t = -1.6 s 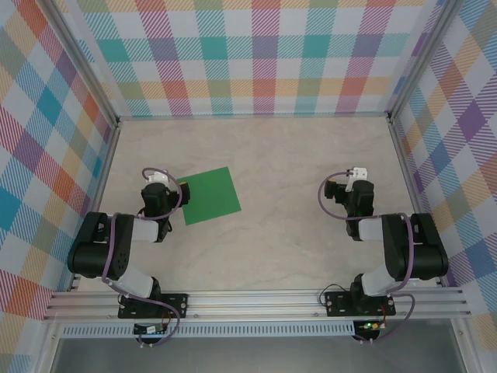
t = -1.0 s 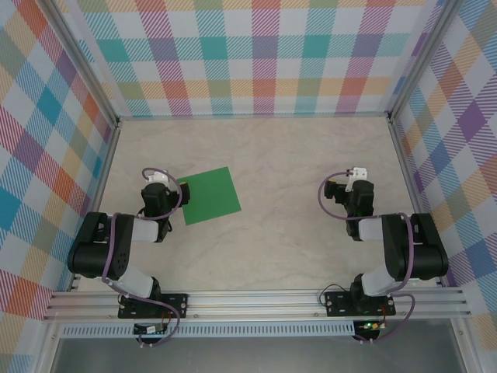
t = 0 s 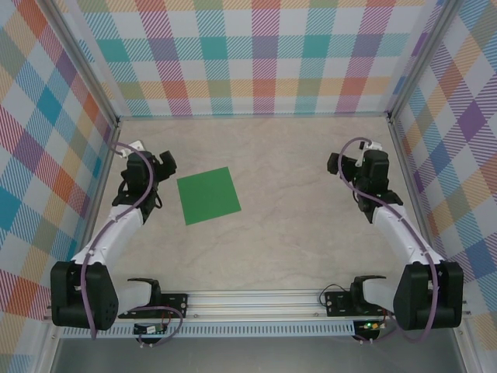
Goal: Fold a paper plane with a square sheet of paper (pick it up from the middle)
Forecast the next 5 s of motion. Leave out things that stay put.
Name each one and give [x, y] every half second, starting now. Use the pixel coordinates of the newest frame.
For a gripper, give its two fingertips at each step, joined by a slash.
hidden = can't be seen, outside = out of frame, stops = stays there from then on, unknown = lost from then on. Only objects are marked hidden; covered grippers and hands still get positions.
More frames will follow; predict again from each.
green square paper sheet: [209, 195] [209, 195] [209, 195] [235, 203] [257, 204] [261, 211] [266, 218] [269, 224] stops
robot's left gripper: [137, 168]/[164, 156] [141, 181]/[168, 168] [142, 187]/[168, 174] [145, 188]/[171, 175] [152, 189]/[176, 175] [159, 198]/[182, 183] [164, 202]/[185, 187] [171, 203]/[192, 188] [174, 204]/[194, 189] stops
robot's right gripper: [334, 157]/[360, 164] [251, 180]/[274, 181] [207, 197]/[225, 197] [235, 211]/[254, 207] [248, 192]/[267, 190] [247, 201]/[268, 197] [258, 221]/[279, 215] [256, 221]/[283, 219] [253, 225]/[280, 222] [255, 226]/[279, 224] [259, 227]/[280, 224]

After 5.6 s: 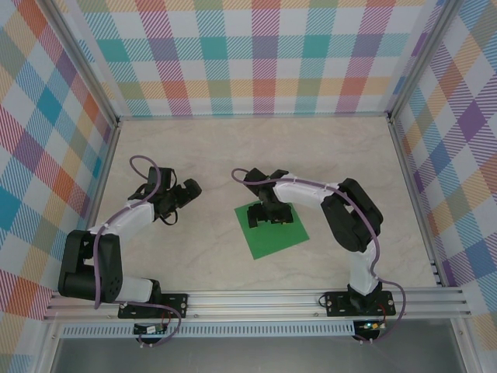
green square paper sheet: [272, 225] [273, 225] [262, 221] [248, 214] [252, 213] [262, 214] [269, 214] stops
robot's left gripper: [176, 205]/[197, 191] [177, 208]/[198, 194] [179, 209]/[199, 195] [192, 208]/[206, 195] [206, 208]/[218, 196] [219, 214]/[232, 204] [235, 209]/[246, 201] [240, 208]/[252, 201] [245, 203]/[255, 196] [248, 201]/[255, 197] [251, 204]/[255, 201]
robot's right gripper: [257, 225]/[281, 222] [262, 232]/[287, 225] [267, 231]/[285, 226] [246, 216]/[251, 217] [254, 216]/[269, 219] [263, 212]/[282, 214] [273, 212]/[288, 214] stops

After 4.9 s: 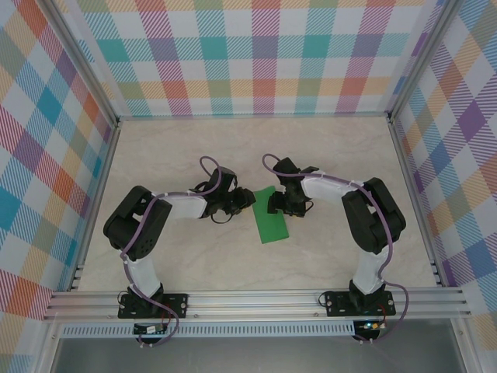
robot's right gripper: [273, 214]/[290, 216] [273, 215]/[290, 217] [273, 216]/[291, 217] [273, 216]/[291, 217] [273, 216]/[291, 217] [273, 216]/[291, 217] [273, 216]/[291, 218] [273, 216]/[291, 218] [273, 216]/[291, 218] [270, 213]/[289, 214] [267, 202]/[277, 203]

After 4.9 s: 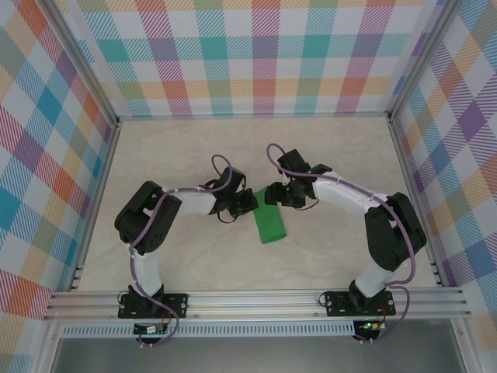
robot's right gripper: [268, 202]/[284, 203] [262, 206]/[262, 206] [270, 207]/[270, 207] [277, 209]/[277, 209] [283, 202]/[283, 202] [267, 200]/[267, 201] [281, 195]/[281, 195] [267, 195]/[267, 195] [276, 186]/[276, 186] [275, 194]/[275, 195] [273, 214]/[273, 214]

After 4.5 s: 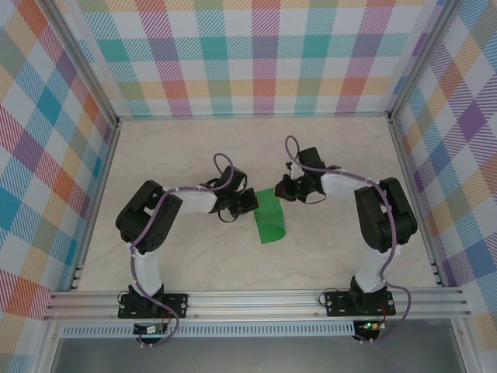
green square paper sheet: [269, 214] [269, 215] [269, 215] [269, 215] [269, 215] [269, 215] [257, 218] [254, 216] [251, 214] [261, 215] [262, 215]
robot's left gripper: [255, 210]/[255, 210] [255, 210]/[255, 210] [255, 210]/[255, 210] [255, 210]/[255, 210] [256, 207]/[256, 207] [251, 200]/[257, 197] [217, 199]/[231, 192] [183, 202]/[206, 188] [190, 205]/[212, 190] [216, 209]/[230, 200] [253, 222]/[255, 220]
robot's right gripper: [274, 195]/[274, 195] [273, 215]/[273, 215] [277, 223]/[277, 223] [284, 233]/[284, 233] [292, 238]/[292, 238] [277, 229]/[279, 230] [260, 236]/[262, 236] [236, 204]/[243, 206] [246, 198]/[253, 200] [271, 207]/[278, 209] [270, 216]/[270, 216]

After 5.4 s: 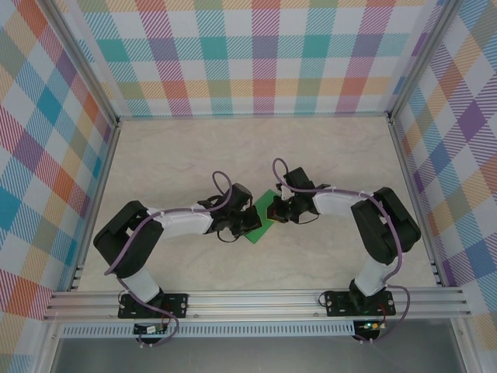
robot's right gripper: [267, 217]/[267, 217] [268, 220]/[268, 220] [267, 220]/[267, 220] [267, 221]/[267, 221] [267, 221]/[267, 221] [268, 221]/[268, 221] [279, 209]/[279, 209] [295, 193]/[295, 193] [266, 208]/[266, 208] [269, 216]/[269, 216] [269, 216]/[269, 216]

